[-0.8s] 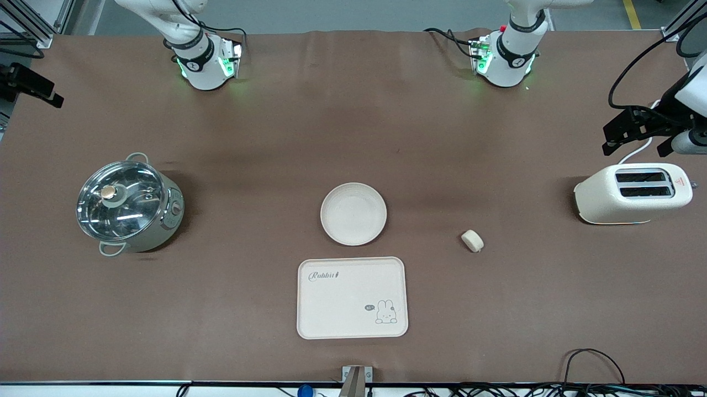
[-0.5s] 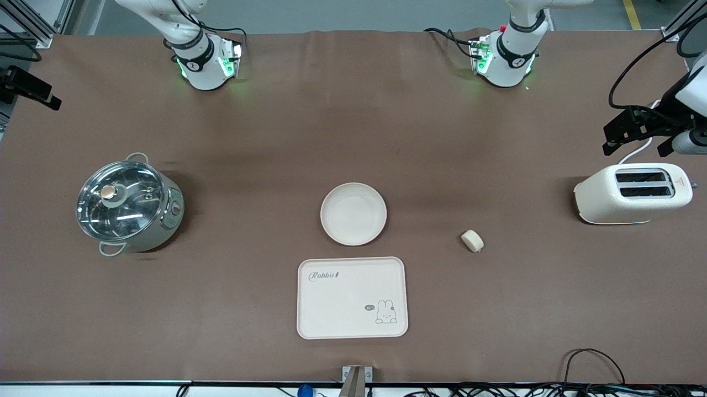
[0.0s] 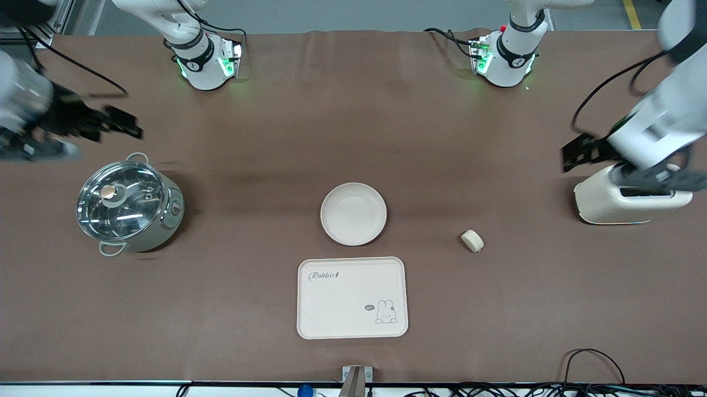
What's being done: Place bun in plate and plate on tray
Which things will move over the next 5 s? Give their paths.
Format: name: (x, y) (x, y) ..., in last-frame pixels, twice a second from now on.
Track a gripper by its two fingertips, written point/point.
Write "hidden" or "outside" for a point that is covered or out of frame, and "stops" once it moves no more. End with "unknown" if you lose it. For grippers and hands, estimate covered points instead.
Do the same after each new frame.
small white bun: (473, 240) (473, 240) (473, 240) (471, 240) (430, 231) (376, 220) (353, 221) (348, 227) (346, 234) (344, 264) (341, 288)
round cream plate: (353, 214) (353, 214) (353, 214) (353, 214) (353, 214) (353, 214) (353, 214) (353, 215) (354, 222) (351, 251) (347, 274)
robot's left gripper: (561, 171)/(607, 176) (477, 235)/(509, 238) (465, 240)/(493, 242) (467, 245)/(478, 246) (446, 241)/(448, 241) (370, 218)/(372, 218) (356, 224)/(376, 219) (416, 236)/(450, 236) (512, 223)/(553, 225) (567, 164)/(615, 163) (572, 166)/(621, 165)
robot's right gripper: (105, 139)/(143, 137) (194, 188)/(225, 189) (254, 212)/(281, 215) (284, 215)/(310, 218) (297, 212)/(322, 214) (311, 211)/(327, 212) (317, 213)/(325, 213) (320, 213)/(323, 214) (324, 218)/(325, 218) (326, 240)/(327, 240) (310, 278)/(311, 278)

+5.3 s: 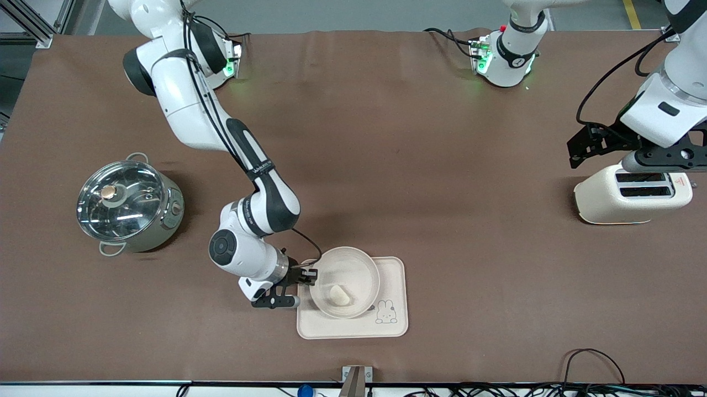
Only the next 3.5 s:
small white bun: (339, 296) (343, 301) (340, 308) stops
round cream plate: (344, 282) (348, 287) (345, 294) stops
robot's right gripper: (311, 283)/(313, 283) (315, 287)/(317, 287) (312, 294)/(313, 294) (309, 295)/(312, 295) (306, 294)/(322, 298) (254, 276)/(283, 285) (151, 233)/(188, 243) (31, 166)/(72, 177)

